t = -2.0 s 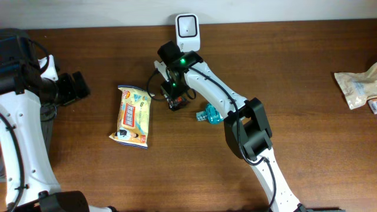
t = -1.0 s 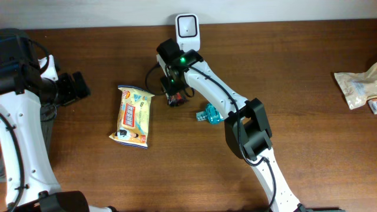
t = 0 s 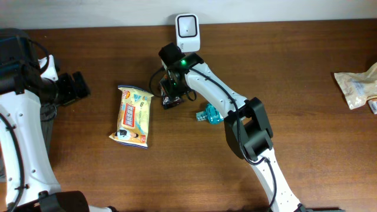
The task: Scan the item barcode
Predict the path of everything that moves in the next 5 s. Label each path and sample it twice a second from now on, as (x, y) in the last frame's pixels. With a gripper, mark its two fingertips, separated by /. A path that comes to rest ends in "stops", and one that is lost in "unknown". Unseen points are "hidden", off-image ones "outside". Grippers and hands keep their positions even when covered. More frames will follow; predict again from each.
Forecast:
small black and red packet: (171, 97) (171, 97) (171, 97) (172, 94) (178, 87) (179, 83) (178, 86) (179, 86) (180, 86) (183, 85) (188, 80)
robot's right gripper: (171, 95)/(185, 89) (160, 88)/(176, 81) (163, 94)/(176, 88) (166, 91)/(173, 88) (177, 67)/(184, 65) (177, 65)/(193, 66) (176, 79)/(191, 82) (177, 78)/(191, 80) (182, 80)/(189, 81) (187, 75)/(193, 76) (188, 54)/(199, 55)

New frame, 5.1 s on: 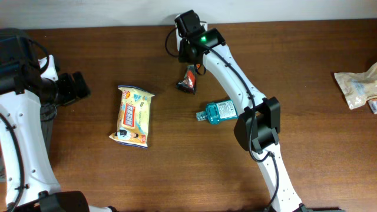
small black and red packet: (188, 79) (188, 83) (191, 87) (191, 88) (191, 88) (191, 87) (190, 84) (190, 82) hidden hidden hidden
robot's right gripper: (187, 56)/(201, 58) (184, 77)/(205, 81) (188, 81)/(199, 82) (191, 82)/(198, 82) (189, 79)/(199, 79) (191, 81)/(197, 81) (193, 76)/(194, 76) (192, 72)/(192, 72) (186, 28)/(186, 28) (202, 13)/(203, 13) (203, 17)/(203, 17)

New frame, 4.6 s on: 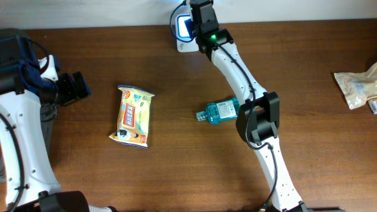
robot's right gripper: (199, 17)/(199, 17) (213, 19)/(213, 19) (328, 39)/(329, 39) outside outside outside (286, 22)/(309, 35) (164, 67)/(174, 66) (150, 97)/(153, 97) (211, 96)/(211, 96) (218, 108)/(218, 108)

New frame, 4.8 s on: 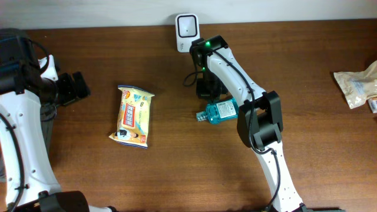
teal mouthwash bottle: (223, 111) (223, 112) (223, 112) (223, 112) (223, 112) (223, 112) (228, 110) (231, 110) (232, 110) (230, 104) (229, 99)
robot's right gripper: (213, 104)/(213, 104) (220, 109)/(220, 109) (231, 89)/(232, 89) (219, 92)/(246, 102) (185, 120)/(208, 105) (190, 132)/(205, 113) (205, 116)/(228, 112) (226, 92)/(246, 107) (224, 100)/(237, 120) (215, 101)/(230, 115) (214, 100)/(230, 108)

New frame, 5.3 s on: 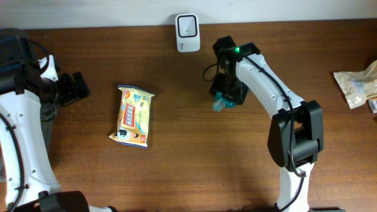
teal mouthwash bottle: (228, 96) (227, 93) (226, 100) (226, 99) (226, 99) (227, 97) (224, 89) (220, 79) (202, 90) (178, 111) (173, 116)
robot's right gripper: (218, 95)/(234, 102) (217, 87)/(234, 91) (222, 90)/(247, 93) (228, 116)/(255, 110) (233, 123)/(250, 117) (234, 117)/(242, 115) (236, 114)/(239, 114) (228, 99)/(231, 98) (211, 108)/(215, 106) (181, 129)/(188, 124) (190, 121)/(202, 116)

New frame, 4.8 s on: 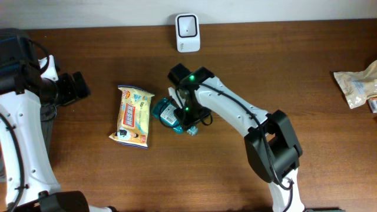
robot's left gripper: (58, 106)/(88, 91) (58, 106)/(88, 91) (59, 110)/(89, 95) (105, 94)/(130, 82) (161, 124)/(181, 116) (158, 91)/(184, 103) (188, 112)/(194, 138) (179, 111)/(205, 112) (181, 130)/(200, 113) (188, 140)/(199, 123) (188, 135)/(192, 129)
robot's right gripper: (183, 127)/(193, 121) (200, 94)/(225, 91) (245, 73)/(271, 81) (249, 70)/(275, 78) stops

